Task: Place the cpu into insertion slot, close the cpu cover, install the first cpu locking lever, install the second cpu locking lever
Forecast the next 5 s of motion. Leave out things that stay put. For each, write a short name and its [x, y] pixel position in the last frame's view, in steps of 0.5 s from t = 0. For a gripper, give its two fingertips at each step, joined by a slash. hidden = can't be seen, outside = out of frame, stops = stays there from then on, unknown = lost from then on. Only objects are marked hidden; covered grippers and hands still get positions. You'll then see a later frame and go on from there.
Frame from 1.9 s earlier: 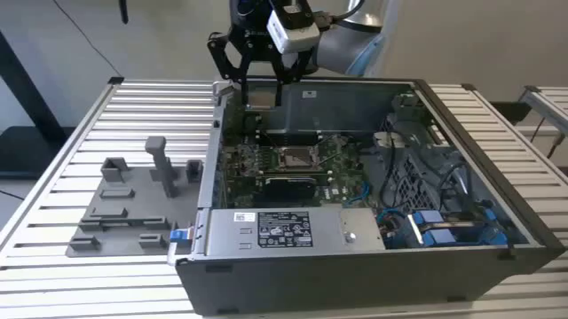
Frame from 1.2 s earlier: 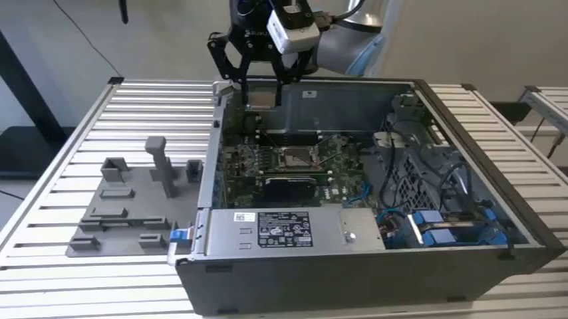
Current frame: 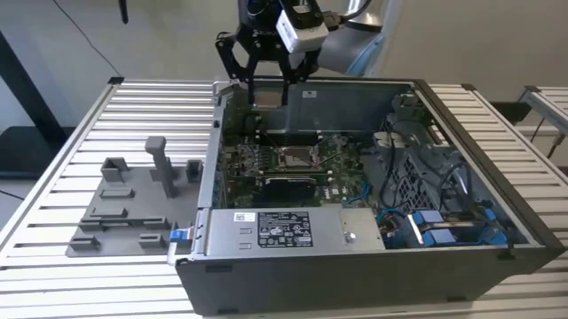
square silver CPU: [267, 100] [277, 99] [287, 98] [299, 97] [304, 95] [308, 93] stops
gripper: [282, 101]/[254, 100] [290, 100]/[262, 99] [301, 100]/[273, 98] [312, 99]/[285, 98] [318, 97]/[291, 96] [321, 95]/[295, 94] stops

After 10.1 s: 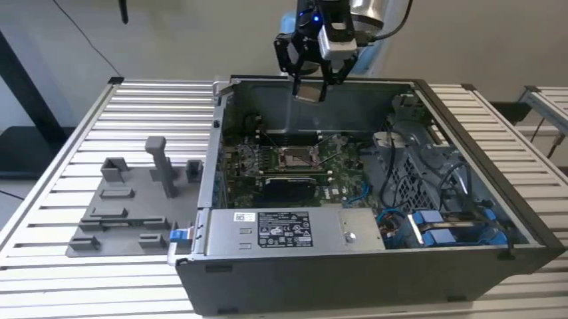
gripper: [321, 99]/[298, 93] [320, 100]/[298, 94] [320, 101]/[298, 94] [320, 102]/[299, 94] [320, 103]/[299, 95] [320, 104]/[300, 95] [319, 105]/[300, 96] [319, 106]/[300, 97] stops

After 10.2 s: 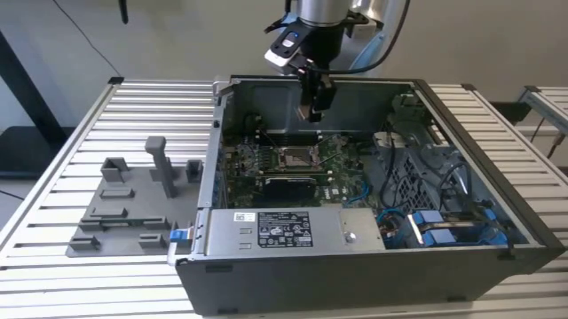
square silver CPU: [309, 112] [308, 114] [307, 117] [306, 119] [304, 120] [302, 122] [302, 124] [301, 126] [301, 128] [300, 129] [299, 133]
gripper: [314, 120]/[307, 107] [313, 123]/[307, 109] [312, 126]/[307, 112] [309, 127]/[305, 113] [306, 129]/[302, 115] [305, 131]/[302, 118] [305, 134]/[302, 120] [304, 136]/[301, 123] [304, 139]/[301, 125] [303, 141]/[301, 127] [303, 144]/[300, 130]

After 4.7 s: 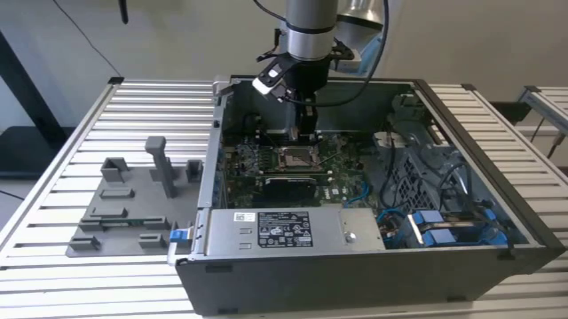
square silver CPU: [300, 131] [299, 135] [298, 138] [298, 140] [298, 142] [298, 144] [298, 146] [298, 148] stops
gripper: [303, 142]/[300, 128] [303, 145]/[300, 131] [302, 148]/[299, 134] [302, 150]/[299, 136] [302, 152]/[299, 138] [301, 154]/[299, 140] [301, 156]/[298, 142] [301, 158]/[298, 144] stops

